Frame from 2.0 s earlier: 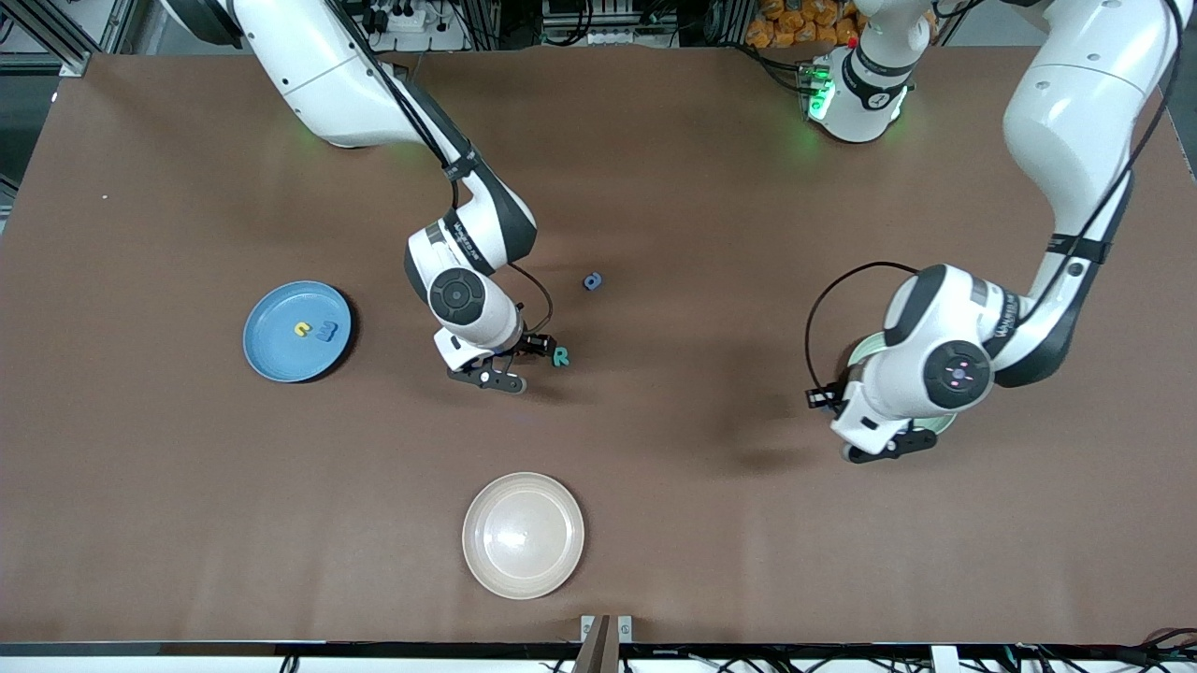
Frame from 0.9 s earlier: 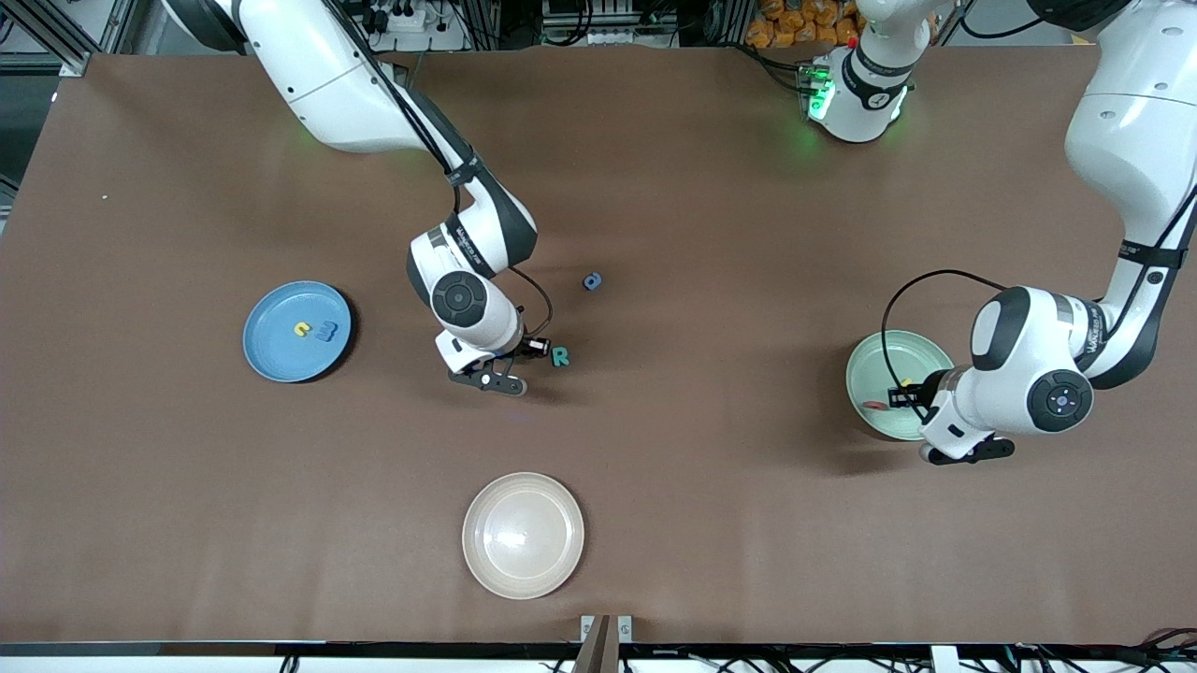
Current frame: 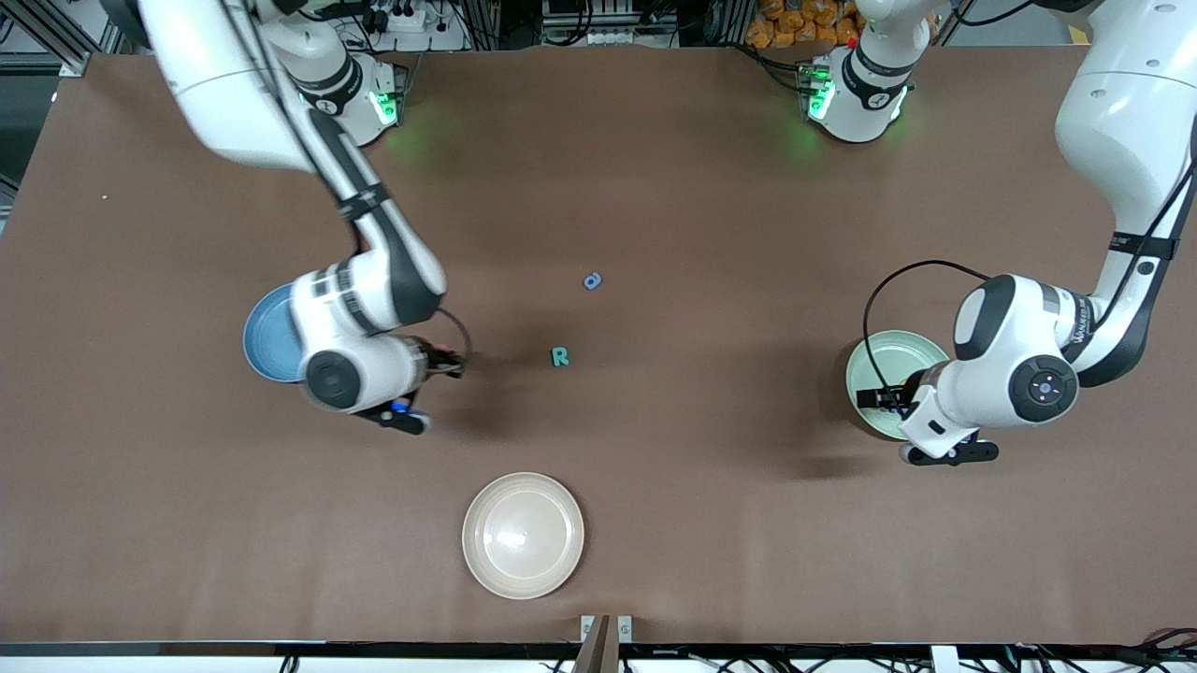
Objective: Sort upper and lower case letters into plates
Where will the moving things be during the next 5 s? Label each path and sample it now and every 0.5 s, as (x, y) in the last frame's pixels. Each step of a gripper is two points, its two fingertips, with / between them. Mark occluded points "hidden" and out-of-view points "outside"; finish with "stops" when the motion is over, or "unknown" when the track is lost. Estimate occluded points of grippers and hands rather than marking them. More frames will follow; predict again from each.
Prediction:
robot's left gripper: (867, 400)/(919, 396) (788, 392)/(839, 378) (665, 361)/(715, 342) (579, 354)/(626, 335) (543, 355)/(588, 337) (541, 351)/(587, 338) (541, 355)/(588, 343) (546, 362)/(592, 350) (546, 359)/(591, 348) (546, 358)/(590, 348) (555, 358)/(572, 354)
robot's right gripper: (433, 349)/(452, 355) (330, 337)/(351, 341) (278, 326)/(298, 327) (266, 332)/(310, 334) (265, 332)/(314, 334) (281, 332)/(328, 335) (299, 331)/(344, 335) (309, 333)/(354, 336) stops

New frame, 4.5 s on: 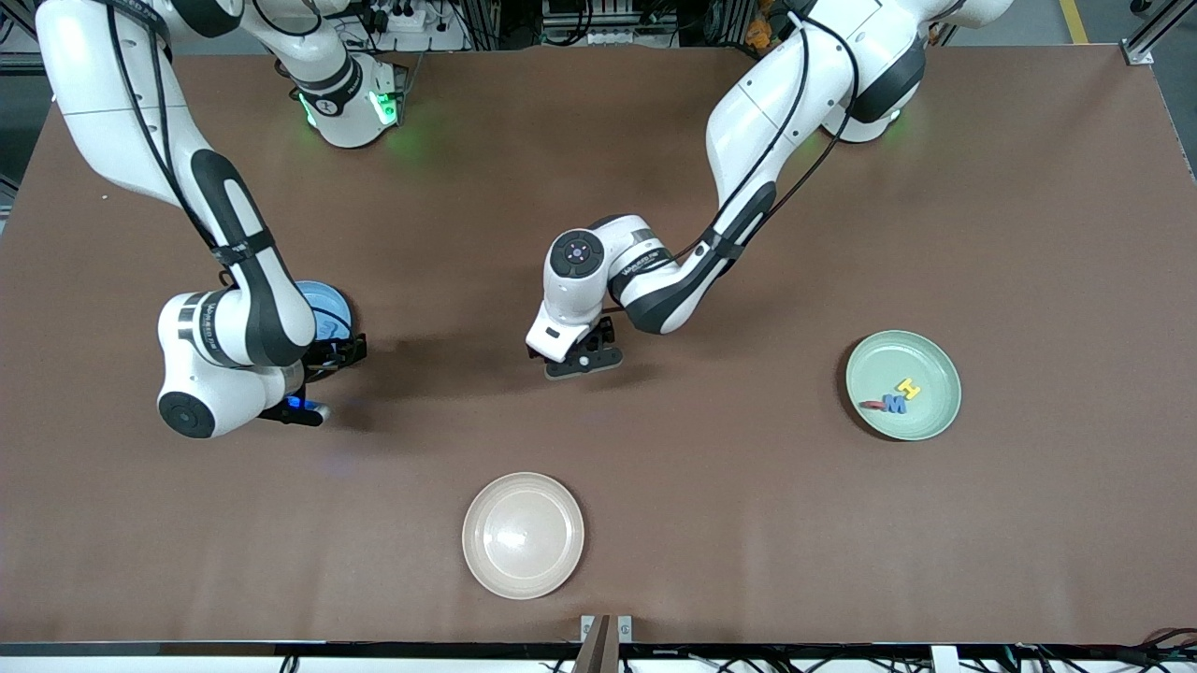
robot's left gripper: (546, 358)/(590, 348) (555, 358)/(572, 354) (555, 358)/(571, 355) (562, 360)/(577, 356) (589, 365)/(605, 361) (681, 381)/(699, 377) (792, 391)/(811, 390) (907, 384)/(926, 385) (923, 384)/(944, 386) (907, 381)/(958, 387) (920, 395)/(974, 402)
robot's right gripper: (317, 331)/(362, 337) (317, 332)/(362, 338) (319, 332)/(364, 338) (343, 330)/(387, 338) (386, 323)/(430, 337) (456, 309)/(499, 331) (548, 282)/(586, 312) (568, 277)/(603, 304) (567, 272)/(600, 299) stops

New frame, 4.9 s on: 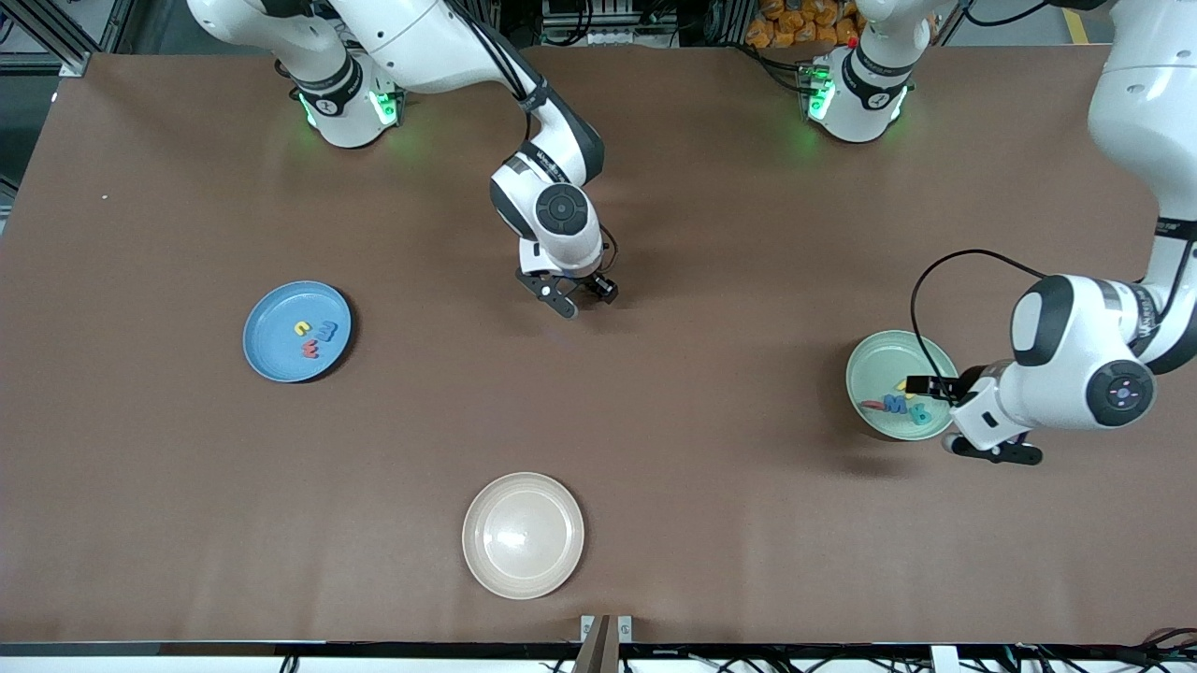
robot's left gripper: (913, 389)/(965, 395) (936, 398)/(998, 405) (970, 361)/(1040, 366) (1006, 330)/(1083, 332) (1008, 297)/(1087, 284) (1008, 299)/(1078, 283) (1007, 299)/(1076, 283) (986, 296)/(1056, 284) (989, 295)/(1060, 286) stops
robot's right gripper: (572, 270)/(602, 294) (584, 280)/(595, 288) (580, 285)/(589, 293) (527, 305)/(538, 313) (394, 328)/(408, 333) (287, 331)/(302, 333) (270, 330)/(312, 332) (263, 331)/(318, 335) (233, 276)/(295, 280) (177, 231)/(242, 236) (158, 242)/(223, 247)

